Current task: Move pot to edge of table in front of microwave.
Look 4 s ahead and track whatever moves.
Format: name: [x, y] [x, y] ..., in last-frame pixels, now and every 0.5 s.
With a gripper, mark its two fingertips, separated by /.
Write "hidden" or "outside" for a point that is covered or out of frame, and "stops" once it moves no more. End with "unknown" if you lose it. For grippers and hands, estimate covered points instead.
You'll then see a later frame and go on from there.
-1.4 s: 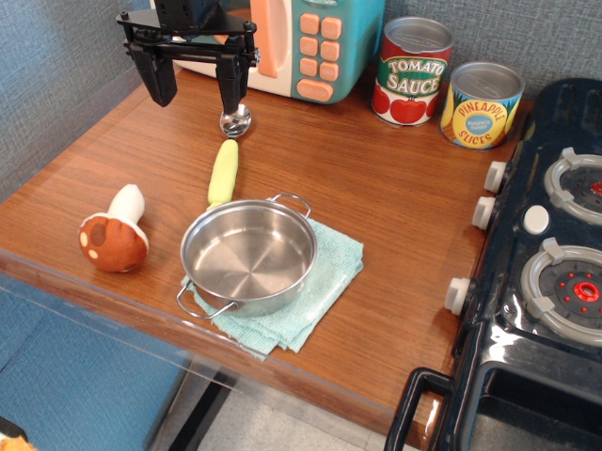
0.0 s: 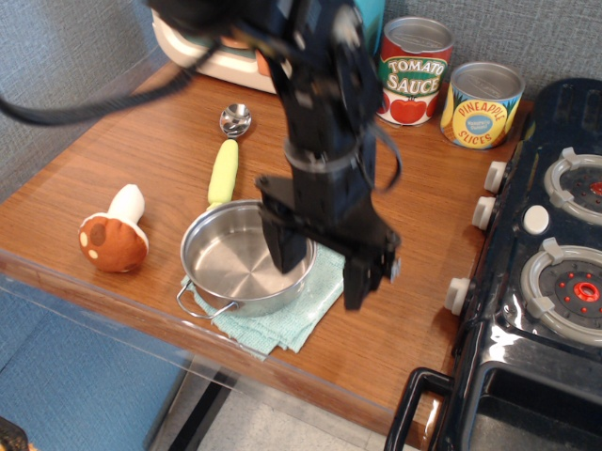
small steel pot: [248, 257] [252, 260] [267, 266] [230, 240] [133, 165] [103, 133] [119, 131] stops
black robot gripper: [286, 271]/[353, 308] [284, 295]/[342, 341] [301, 303]/[323, 325] [267, 255]/[285, 271] [169, 171]/[189, 185] [139, 141]/[158, 153] [153, 147]/[171, 157] [121, 118]/[163, 130] [105, 102]/[162, 117]

